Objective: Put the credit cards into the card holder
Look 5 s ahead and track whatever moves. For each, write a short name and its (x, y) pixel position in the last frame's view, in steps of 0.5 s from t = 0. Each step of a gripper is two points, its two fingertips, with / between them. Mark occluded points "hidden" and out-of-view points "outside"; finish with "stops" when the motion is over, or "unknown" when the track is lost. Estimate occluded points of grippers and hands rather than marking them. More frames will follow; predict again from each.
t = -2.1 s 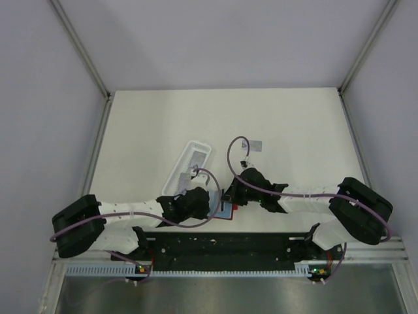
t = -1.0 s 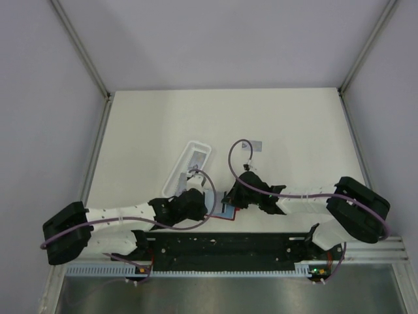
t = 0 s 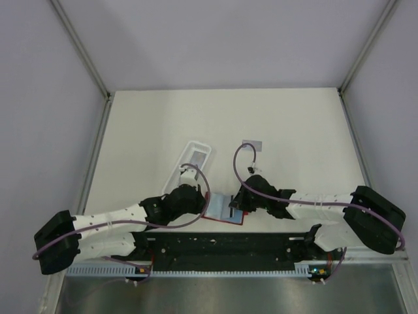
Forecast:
red card holder with blue sleeves: (225, 208) (228, 213) (229, 217) (231, 218) (233, 218) stops
grey card with black stripe: (230, 206) (233, 211) (235, 215) (236, 215) (241, 215) (246, 214) (252, 212) (256, 203) (246, 207) (241, 210) (243, 212)
robot's left gripper: (206, 201)/(206, 201) (213, 203)/(213, 203) (215, 205)/(215, 205) (218, 208)/(218, 208) (220, 211)/(220, 211) (231, 212)/(231, 212) (233, 218)/(233, 218) (232, 219)/(232, 219) (223, 214)/(223, 214) (216, 219)/(216, 219) (214, 220)/(214, 220)
robot's right gripper: (231, 205)/(231, 205) (233, 211)/(233, 211) (235, 213)/(235, 213) (236, 214)/(236, 214) (241, 212)/(241, 212) (246, 213)/(246, 213) (249, 213)/(249, 213) (257, 201)/(257, 201) (242, 207)/(242, 207) (242, 209)/(242, 209) (242, 210)/(242, 210)

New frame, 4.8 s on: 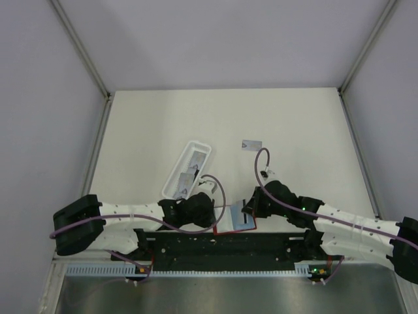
red card holder with blue sleeves: (234, 218) (234, 218) (228, 218) (221, 218) stops
robot's left gripper: (214, 220)/(214, 220) (214, 220)/(214, 220) (208, 219)/(208, 219) (199, 214)/(199, 214) (210, 196)/(210, 196) (237, 203)/(237, 203) (236, 214)/(236, 214) (234, 216)/(234, 216) (224, 218)/(224, 218) stops
robot's right gripper: (243, 210)/(243, 210) (244, 211)/(244, 211) (245, 210)/(245, 210) (246, 209)/(246, 209) (246, 209)/(246, 209) (245, 210)/(245, 210) (246, 211)/(246, 211) (246, 211)/(246, 211) (247, 211)/(247, 211) (246, 200)/(246, 200) (237, 205)/(237, 205)

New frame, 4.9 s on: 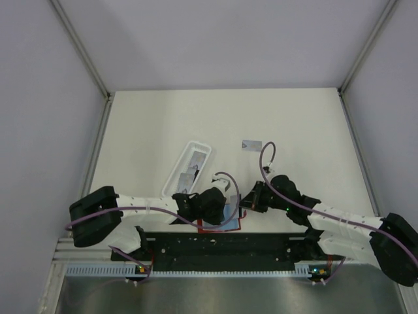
grey card with black stripe: (237, 206) (236, 213) (235, 213) (236, 213) (237, 213) (242, 206) (233, 203) (231, 208) (228, 213) (227, 215) (225, 215)
robot's left gripper: (222, 218)/(222, 218) (221, 218)/(221, 218) (205, 216)/(205, 216) (191, 199)/(191, 199) (223, 201)/(223, 201) (210, 212)/(210, 212) (205, 214)/(205, 214) (201, 215)/(201, 215) stops
robot's right gripper: (238, 204)/(238, 204) (236, 211)/(236, 211) (236, 211)/(236, 211) (236, 211)/(236, 211) (237, 211)/(237, 211) (243, 205)/(243, 205) (233, 199)/(233, 199) (226, 209)/(226, 209) (228, 211)/(228, 211) (227, 213)/(227, 213) (225, 213)/(225, 213)

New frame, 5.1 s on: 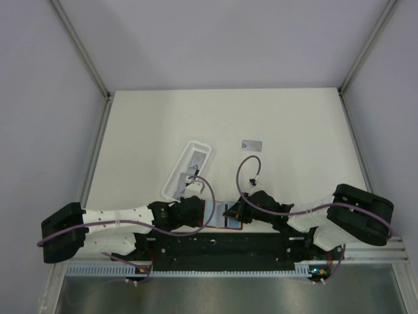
red card holder with blue sleeves: (221, 215) (221, 214) (221, 214) (221, 214) (221, 214) (225, 215) (234, 215) (239, 216) stops
grey card with black stripe: (225, 215) (224, 214) (223, 213) (222, 212) (219, 213) (223, 213) (232, 213) (237, 215) (235, 215) (234, 215) (231, 216)
robot's left gripper: (200, 216)/(200, 216) (200, 216)/(200, 216) (201, 216)/(201, 216) (201, 216)/(201, 216) (200, 216)/(200, 216) (201, 215)/(201, 215) (203, 215)/(203, 215) (205, 216)/(205, 216) (210, 216)/(210, 216) (215, 216)/(215, 216) (216, 216)/(216, 216)
robot's right gripper: (224, 213)/(224, 213) (223, 212)/(223, 212) (225, 210)/(225, 210) (221, 210)/(221, 210) (216, 210)/(216, 210) (218, 211)/(222, 212) (227, 211)/(234, 212) (234, 209)/(242, 209) (244, 210)/(244, 210) (242, 212)/(242, 212) (237, 213)/(237, 213)

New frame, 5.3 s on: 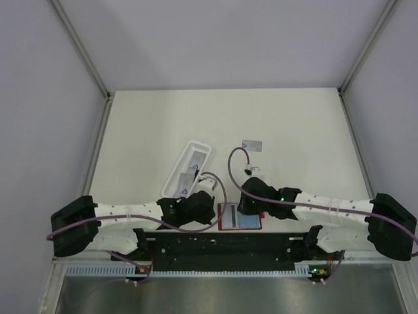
grey card with diamond logo: (252, 145) (252, 145) (252, 145) (252, 145) (252, 145) (252, 145) (252, 145) (252, 145) (249, 147) (241, 152) (231, 160)
robot's left gripper: (214, 214)/(214, 214) (203, 205)/(205, 205) (177, 182)/(194, 183) (170, 175)/(188, 175) (165, 173)/(179, 171) (173, 175)/(182, 175) (175, 178)/(184, 177) (177, 179)/(184, 179) stops
robot's right gripper: (239, 208)/(240, 208) (243, 202)/(254, 202) (248, 194)/(259, 194) (250, 183)/(261, 184) (241, 160)/(253, 160) (253, 134)/(262, 136) (253, 137)/(262, 138) (254, 138)/(262, 139) (252, 142)/(260, 142) (241, 147)/(249, 147) (232, 155)/(239, 154)

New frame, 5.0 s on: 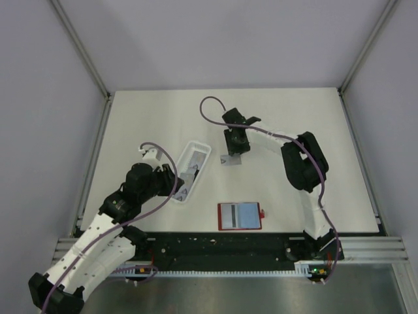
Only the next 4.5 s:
grey card with diamond logo: (231, 160) (220, 168) (214, 172) (214, 172) (214, 172) (213, 179) (212, 187) (212, 196) (216, 209) (219, 223)
robot's right gripper: (232, 155)/(239, 154) (223, 165)/(229, 163) (219, 172)/(226, 169) (210, 165)/(218, 162) (206, 167)/(213, 163) (206, 170)/(213, 166) (208, 176)/(216, 174) (202, 192)/(210, 189) (194, 212)/(202, 209) (204, 217)/(213, 213)

